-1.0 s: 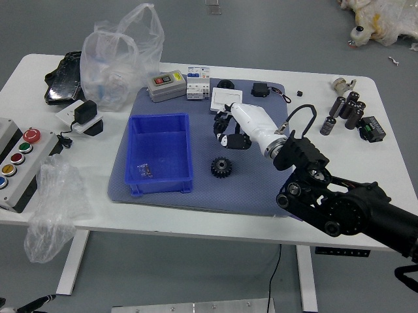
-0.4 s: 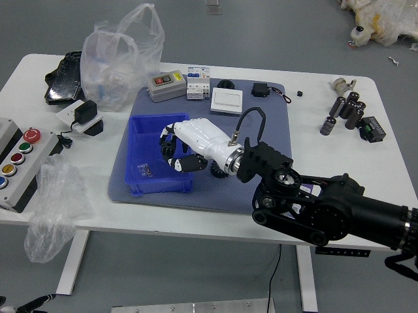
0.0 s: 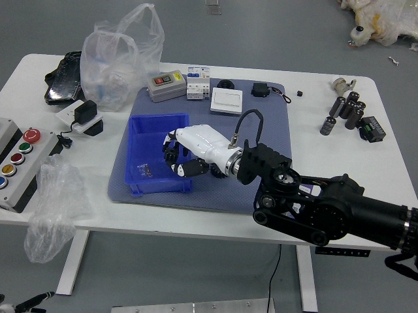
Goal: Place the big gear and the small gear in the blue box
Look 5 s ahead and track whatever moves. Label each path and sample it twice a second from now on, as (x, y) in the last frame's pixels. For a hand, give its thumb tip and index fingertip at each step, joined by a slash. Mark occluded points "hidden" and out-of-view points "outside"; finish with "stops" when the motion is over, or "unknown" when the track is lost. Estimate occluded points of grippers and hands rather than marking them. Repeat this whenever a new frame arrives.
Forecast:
small black gear: (171, 155) (170, 168) stops
right robot hand: (171, 165)/(164, 150) (170, 155)/(161, 145) (176, 138)/(167, 128) (187, 132)/(188, 90) (188, 138)/(189, 96) (192, 139)/(194, 98) (205, 152)/(208, 110) (211, 172)/(216, 132) (206, 176)/(217, 136) (210, 181)/(217, 142) (216, 181)/(216, 150)

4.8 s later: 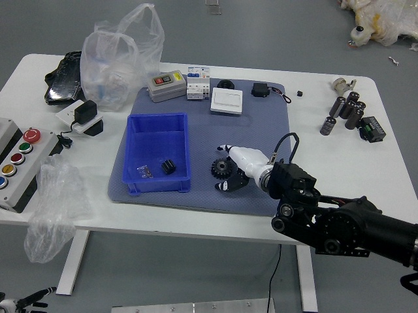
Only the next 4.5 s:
big black gear: (222, 168) (217, 162) (182, 146) (175, 151) (179, 159) stops
right robot hand: (216, 186)/(217, 149) (217, 173)/(215, 151) (185, 159)/(178, 134) (172, 156)/(163, 120) (183, 125)/(183, 82) (236, 91)/(251, 52) (298, 95)/(323, 65) (324, 111)/(353, 83) (329, 118)/(361, 90) (327, 116)/(357, 89)
left robot hand: (48, 305)/(57, 288) (49, 306)/(57, 290) (48, 309)/(56, 292) (47, 311)/(56, 293) (47, 312)/(56, 295) (49, 312)/(57, 295) (46, 312)/(55, 296) (42, 312)/(50, 300) (39, 312)/(47, 306) (42, 312)/(50, 303)

